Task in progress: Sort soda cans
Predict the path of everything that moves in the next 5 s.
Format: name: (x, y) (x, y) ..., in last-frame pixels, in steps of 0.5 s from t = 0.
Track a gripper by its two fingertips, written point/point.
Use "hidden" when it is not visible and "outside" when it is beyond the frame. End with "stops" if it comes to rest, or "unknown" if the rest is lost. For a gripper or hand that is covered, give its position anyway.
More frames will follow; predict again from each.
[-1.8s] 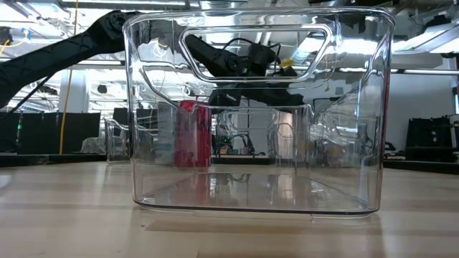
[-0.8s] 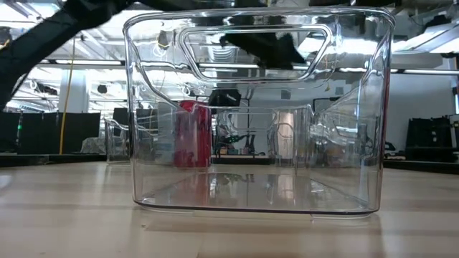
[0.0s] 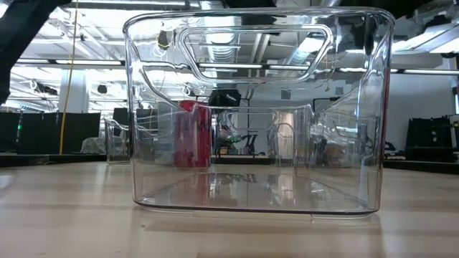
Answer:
robot's left gripper: (277, 32)/(281, 21) (267, 0)/outside (223, 8)/outside (193, 44)/(192, 29) (192, 31)/(190, 15) (192, 31)/(189, 17) (192, 42)/(189, 33) (189, 56)/(186, 51) (193, 82)/(192, 81) (196, 86)/(197, 85) (194, 89)/(195, 87)
robot's right gripper: (316, 31)/(324, 50) (325, 40)/(327, 61) (374, 29)/(357, 62) outside outside outside outside outside outside outside outside

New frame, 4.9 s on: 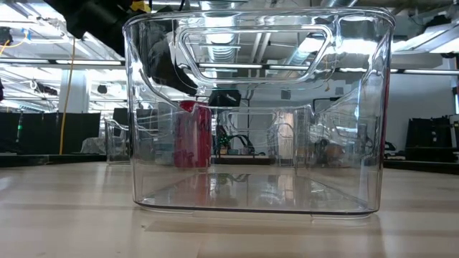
silver can with yellow band: hidden hidden hidden hidden hidden hidden (313, 72) (328, 96) (331, 123) (331, 134) (330, 135)
robot's left gripper: (194, 89)/(195, 87) (194, 89)/(195, 87) (194, 89)/(195, 86) (195, 85)/(197, 81) (179, 58)/(179, 49) (172, 52)/(174, 43) (168, 60)/(170, 53) (160, 72)/(162, 67) (159, 73)/(162, 68) (157, 75)/(160, 71) (156, 76)/(159, 73)
robot's right gripper: outside outside outside outside outside outside (312, 46)/(322, 49) (319, 80)/(329, 80) (324, 109)/(334, 108) (323, 113)/(335, 112) (320, 102)/(334, 102)

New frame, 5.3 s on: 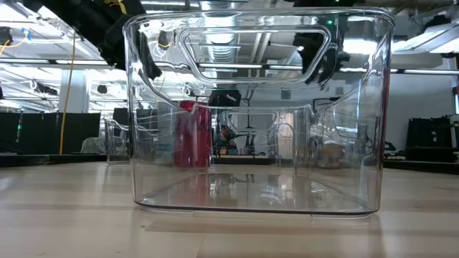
robot's left gripper: (155, 75)/(160, 73) (156, 73)/(161, 72) (152, 77)/(158, 75) (152, 78)/(157, 77) (153, 84)/(158, 84) (153, 84)/(159, 84) (153, 84)/(159, 84) (153, 84)/(158, 84) (159, 84)/(160, 84) (172, 78)/(169, 71) (177, 94)/(175, 88)
robot's right gripper: (302, 84)/(317, 86) (271, 104)/(275, 104) (276, 123)/(277, 123) (292, 126)/(292, 126) (303, 126)/(303, 126) (303, 126)/(303, 126) (292, 130)/(292, 130) (304, 133)/(304, 133) (285, 120)/(286, 120) (298, 47)/(302, 52) (363, 7)/(356, 30)

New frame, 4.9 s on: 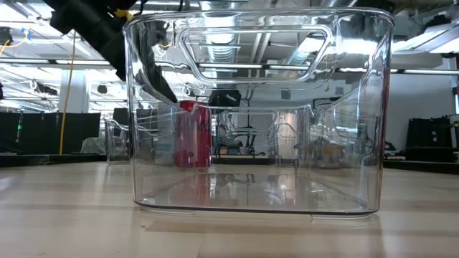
clear plastic bin: (258, 112) (258, 112) (258, 112) (258, 112) (261, 111) (270, 110) (278, 109) (284, 112) (288, 116) stops
red Coca-Cola can: (192, 135) (192, 135) (192, 135) (193, 132) (200, 119) (218, 99) (237, 78) (239, 87) (232, 114) (229, 124) (227, 130)
robot's left gripper: (175, 99)/(172, 96) (190, 69)/(188, 65) (193, 101)/(194, 92) (195, 129)/(197, 127) (193, 94)/(195, 86) (197, 34)/(188, 11) (232, 51)/(226, 28) (248, 97)/(252, 85) (228, 112)/(237, 108) (227, 115)/(233, 113) (231, 104)/(233, 102)
robot's right gripper: (353, 19)/(351, 36) (407, 1)/(382, 36) (349, 34)/(341, 50) (339, 57)/(334, 65) (345, 61)/(339, 70) (335, 60)/(329, 65) (328, 62)/(324, 66) (341, 63)/(335, 67) (342, 61)/(336, 66) (333, 57)/(333, 63) (354, 39)/(353, 53)

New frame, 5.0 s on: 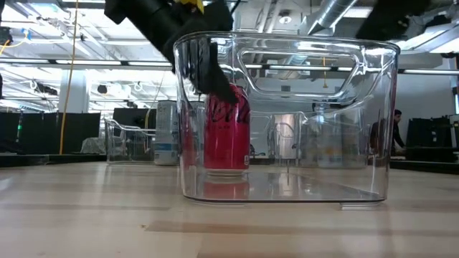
robot's left gripper: (231, 104)/(233, 102) (220, 62)/(226, 51) (206, 41)/(209, 33) (195, 60)/(198, 57) (194, 64)/(197, 67) (192, 68)/(197, 73) (192, 69)/(199, 73) (193, 68)/(201, 71) (190, 77)/(197, 80) (187, 82)/(194, 86) (187, 83)/(193, 87)
robot's right gripper: (354, 39)/(353, 53) (412, 38)/(410, 63) outside outside (396, 4)/(410, 30) (388, 20)/(403, 40) outside outside outside outside outside

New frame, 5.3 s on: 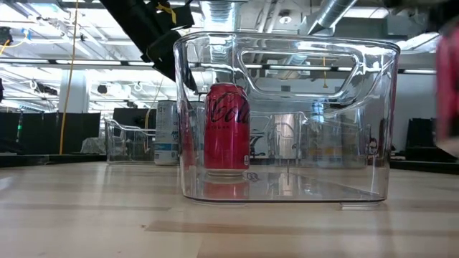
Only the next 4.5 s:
red can with black artwork: (452, 90) (369, 36) (303, 60) (287, 119) (283, 133) stops
robot's left gripper: (186, 83)/(192, 87) (179, 88)/(185, 92) (177, 89)/(182, 93) (175, 90)/(180, 95) (176, 89)/(179, 95) (168, 56)/(164, 56) (118, 33)/(103, 20) (74, 17)/outside outside outside
robot's right gripper: outside (385, 2)/(374, 33) (310, 44)/(307, 57) (297, 105)/(290, 105) (283, 108)/(274, 107) (274, 61)/(277, 73) (297, 16)/(304, 31) (311, 17)/(320, 30) (275, 32)/(296, 48) outside/(271, 13)

